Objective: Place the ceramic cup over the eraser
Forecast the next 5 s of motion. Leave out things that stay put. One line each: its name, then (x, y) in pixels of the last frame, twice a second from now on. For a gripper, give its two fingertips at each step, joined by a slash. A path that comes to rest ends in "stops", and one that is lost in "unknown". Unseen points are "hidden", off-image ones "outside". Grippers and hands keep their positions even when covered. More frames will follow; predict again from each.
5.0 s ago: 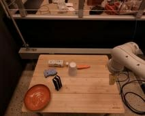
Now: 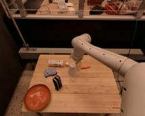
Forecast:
robot's right gripper: (79, 71)/(71, 60) (78, 72)/(70, 61) (76, 73)/(68, 62) (75, 74)/(67, 63) (75, 75)/(67, 64) (73, 73)/(67, 65) (72, 72)/(68, 66) (70, 67)/(69, 66) (71, 68)/(68, 65) (72, 67)/(70, 65) (73, 69)/(69, 64)

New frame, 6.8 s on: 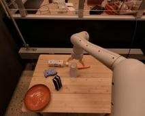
white cup: (74, 70) (74, 70) (73, 70) (73, 69) (73, 69) (73, 68) (72, 68) (71, 68) (68, 68) (66, 69) (67, 68)
robot's right gripper: (84, 68)/(70, 63) (83, 68)/(69, 65) (82, 68)/(68, 66) (81, 70)/(67, 68) (81, 70)/(67, 69) (78, 71)/(69, 69) (75, 68)/(72, 68) (73, 66)/(70, 66) (70, 66)/(68, 66) (67, 68)/(65, 69) (70, 67)/(67, 68)

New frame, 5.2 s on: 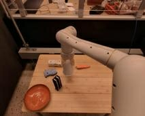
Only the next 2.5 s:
white cup: (68, 68) (67, 66) (67, 63) (66, 61) (65, 60) (63, 61)
robot's right gripper: (70, 67)/(68, 67) (70, 65)/(67, 66) (70, 63)/(67, 63) (69, 61)/(66, 61) (68, 60)/(65, 60) (65, 60)/(63, 61)

